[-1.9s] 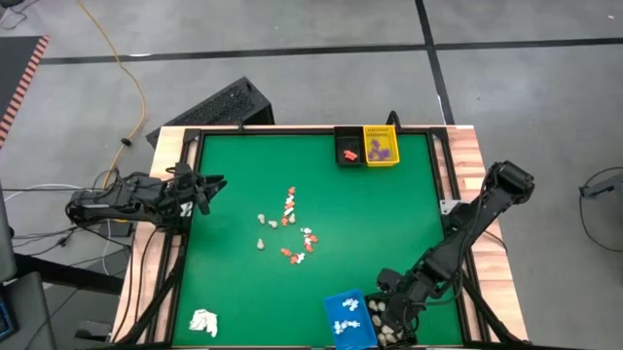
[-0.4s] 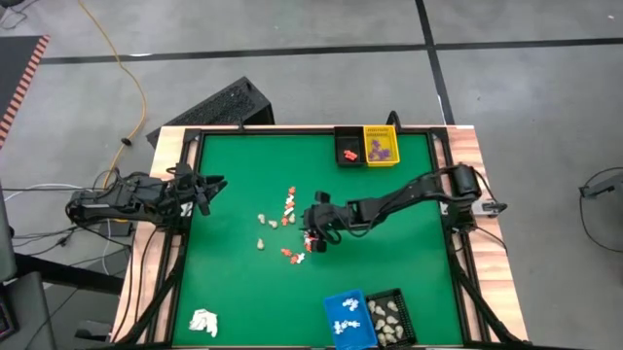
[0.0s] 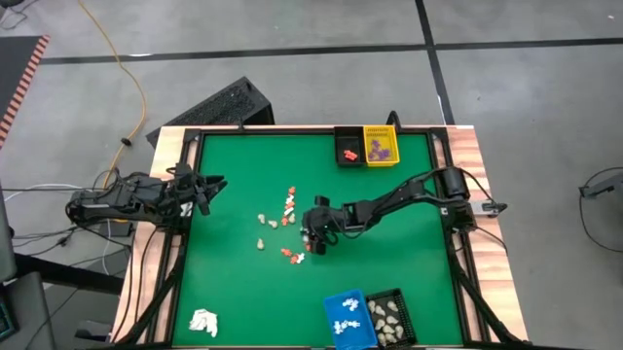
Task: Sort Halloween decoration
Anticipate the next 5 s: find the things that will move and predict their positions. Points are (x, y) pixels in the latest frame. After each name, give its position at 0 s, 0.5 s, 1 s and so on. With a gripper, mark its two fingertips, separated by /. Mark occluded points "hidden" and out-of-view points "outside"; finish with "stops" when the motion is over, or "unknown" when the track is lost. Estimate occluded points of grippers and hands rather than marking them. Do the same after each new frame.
white ghost decoration: (306, 230) hidden (305, 220) (329, 293) (348, 309) (350, 315) stops
orange pumpkin decoration: (312, 238) (312, 234) (313, 233) (313, 233) (313, 233) (313, 233) (313, 233) (313, 233) (314, 231) (314, 219) (333, 167)
robot's right gripper: (303, 233)/(304, 223) (307, 225)/(307, 223) (303, 221)/(303, 220) (326, 294)/(326, 294) (342, 309)/(343, 306) (346, 307)/(346, 299) (318, 250)/(318, 241) (311, 236)/(311, 228) (312, 235)/(311, 227) (314, 227)/(314, 227) (331, 168)/(331, 168)

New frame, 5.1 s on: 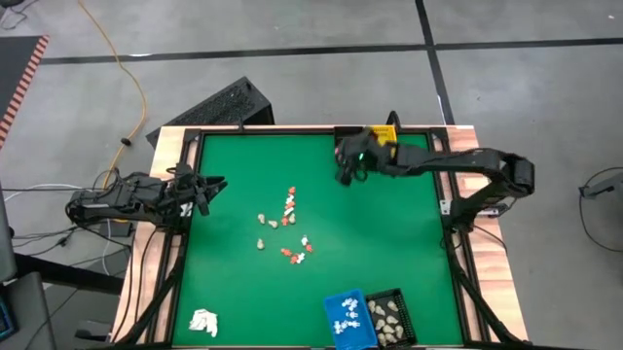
orange pumpkin decoration: (339, 151) hidden hidden (355, 146) stops
white ghost decoration: (305, 240) (305, 240) (305, 240) (305, 240) (305, 240) (305, 240) (305, 239) (307, 239) (309, 238) (340, 308) (344, 310)
robot's right gripper: (338, 153)/(338, 153) (354, 137)/(354, 136) (349, 142)/(355, 138) (311, 158)/(315, 149) (302, 227)/(304, 217) (301, 240)/(304, 231) (305, 241)/(308, 234) (306, 236)/(306, 235) (310, 239)/(310, 239) (343, 306)/(343, 306) (353, 319)/(353, 317)

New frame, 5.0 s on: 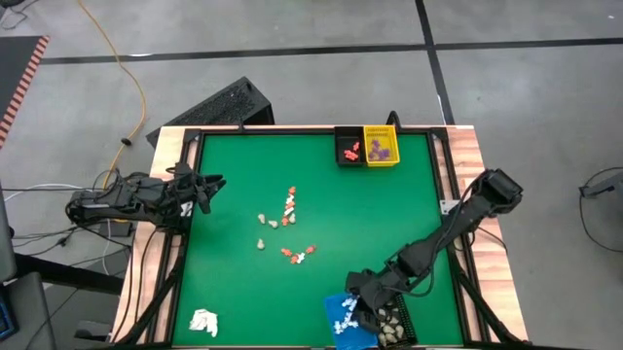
orange pumpkin decoration: (311, 250) (311, 250) (311, 250) (311, 250) (311, 250) (311, 250) (311, 248) (311, 244) hidden (348, 153) (349, 154)
robot's right gripper: (353, 319)/(353, 317) (351, 317)/(352, 311) (323, 276)/(322, 268) (313, 244)/(311, 237) (309, 250)/(308, 243) (312, 252)/(310, 246) (312, 249)/(312, 248) (316, 219)/(316, 219) (345, 152)/(346, 152) (350, 148)/(354, 144) (349, 146)/(356, 140)

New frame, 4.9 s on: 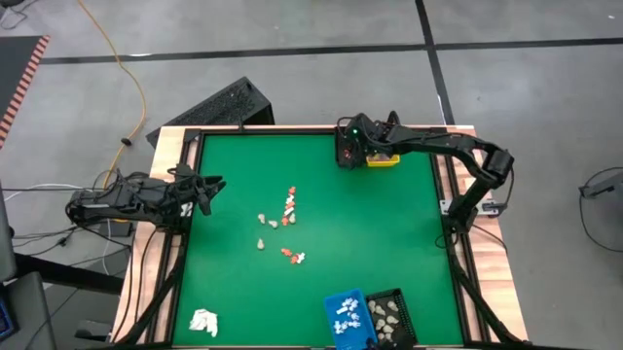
white ghost decoration: (300, 258) (300, 258) (300, 258) (300, 258) (300, 258) (301, 258) (301, 259) (300, 258) (300, 257) (312, 272) (332, 297)
robot's right gripper: (350, 147)/(356, 141) (338, 138)/(344, 132) (321, 188)/(321, 178) (295, 243)/(294, 233) (300, 262)/(298, 252) (304, 256)/(302, 247) (304, 259)/(302, 250) (304, 260)/(301, 252) (303, 256)/(303, 255) (314, 260)/(313, 260) (346, 301)/(346, 300)

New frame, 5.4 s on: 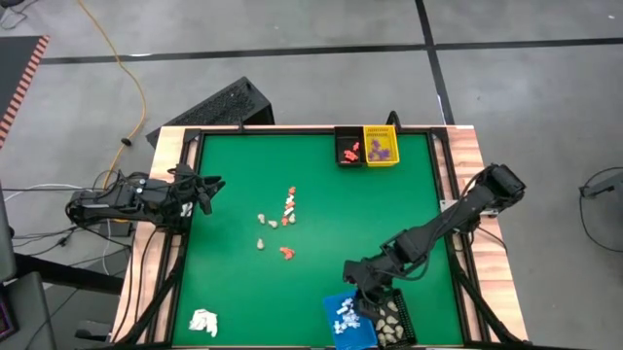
orange pumpkin decoration: (289, 255) (289, 255) (289, 255) (289, 255) (289, 255) (289, 255) (289, 255) (290, 258) (290, 256) (303, 238) hidden
robot's right gripper: (354, 310)/(354, 305) (316, 264)/(316, 256) (292, 257)/(290, 249) (293, 256)/(291, 249) (292, 253)/(291, 246) (292, 254)/(291, 247) (290, 254)/(289, 247) (289, 258)/(288, 252) (292, 259)/(290, 254) (296, 244)/(296, 244) (340, 170)/(340, 170)

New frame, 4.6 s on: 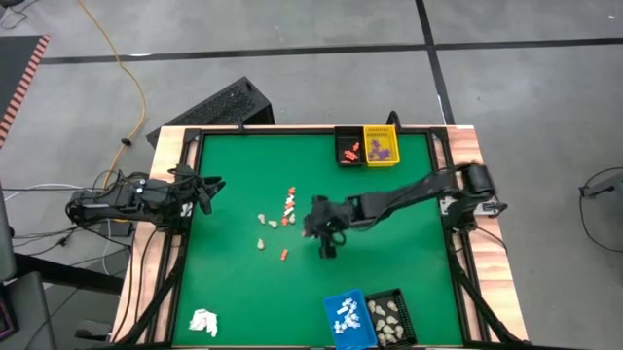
orange pumpkin decoration: (306, 233) hidden hidden hidden hidden (340, 154) (340, 154) (340, 154) (340, 154) hidden (340, 154)
orange pumpkin decoration: (284, 255) (284, 255) (284, 255) (284, 255) (284, 255) (284, 255) (284, 254) (284, 253) (283, 252) hidden (346, 153)
robot's right gripper: (304, 235)/(304, 234) (343, 159)/(344, 159) (347, 154)/(349, 152) (328, 160)/(335, 153) (294, 232)/(292, 221) (280, 257)/(276, 248) (285, 261)/(280, 252) (285, 254)/(284, 252) (287, 232)/(287, 232) (331, 153)/(331, 153) (347, 142)/(350, 140)

